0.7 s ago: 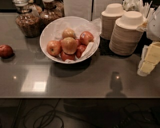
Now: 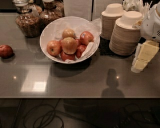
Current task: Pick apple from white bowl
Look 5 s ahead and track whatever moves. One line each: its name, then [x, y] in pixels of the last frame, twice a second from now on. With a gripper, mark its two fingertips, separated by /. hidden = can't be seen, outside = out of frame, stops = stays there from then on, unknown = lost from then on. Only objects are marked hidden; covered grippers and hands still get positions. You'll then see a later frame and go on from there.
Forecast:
robot gripper: [136, 71]/[134, 26] [125, 68]/[124, 25] [114, 64]/[114, 24] [100, 59]/[100, 20] [87, 53]/[86, 16] [78, 56]/[76, 19] [72, 60]/[69, 23] [71, 62]/[67, 26] [69, 62]/[66, 31] [68, 60]/[66, 35] [68, 57]/[67, 37]

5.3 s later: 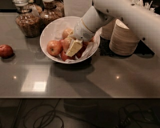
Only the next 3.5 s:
red-yellow apple: [70, 45] [72, 45] [72, 45] [73, 39] [71, 27] [67, 12] [67, 11] [69, 21]
robot gripper: [68, 55]/[68, 39] [69, 54]/[70, 38] [70, 55]/[70, 38] [70, 49]/[71, 32] [69, 38]/[69, 20] [65, 25]/[65, 6] [66, 24]/[65, 4] [67, 35]/[65, 13]

